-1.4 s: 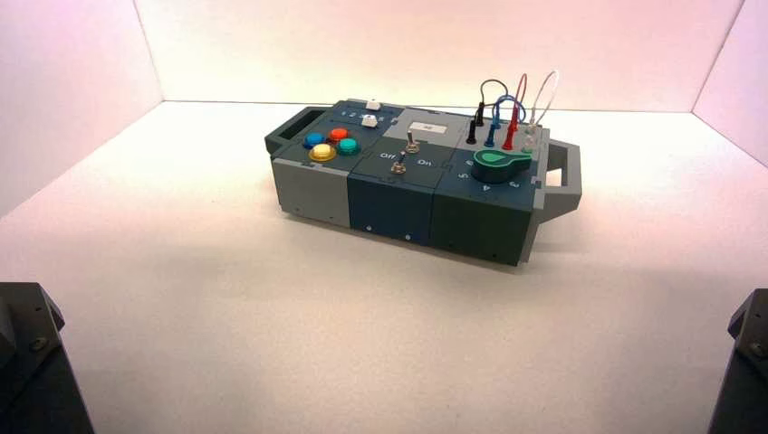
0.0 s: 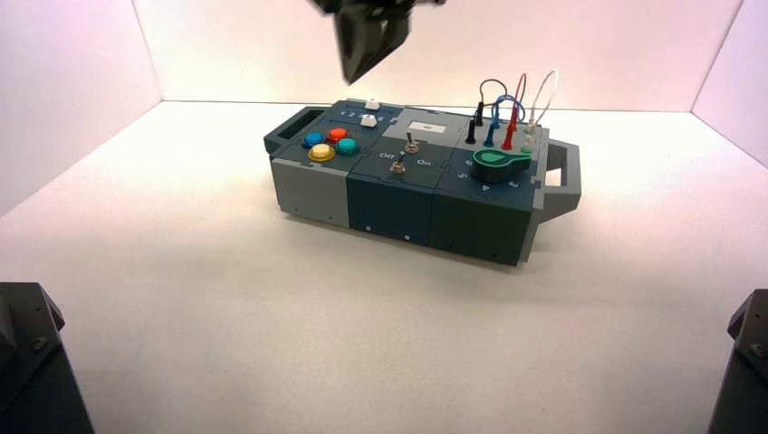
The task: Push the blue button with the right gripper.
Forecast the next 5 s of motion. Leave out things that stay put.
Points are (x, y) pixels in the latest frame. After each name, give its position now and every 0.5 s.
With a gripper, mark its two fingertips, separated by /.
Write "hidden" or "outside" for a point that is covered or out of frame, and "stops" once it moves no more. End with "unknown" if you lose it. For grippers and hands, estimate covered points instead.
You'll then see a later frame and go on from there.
robot's right gripper: (359, 69)/(360, 69) (323, 96)/(324, 96) (317, 119)/(318, 119) (315, 129)/(315, 128) (313, 132)/(313, 132) (316, 74)/(317, 74) outside outside outside outside outside

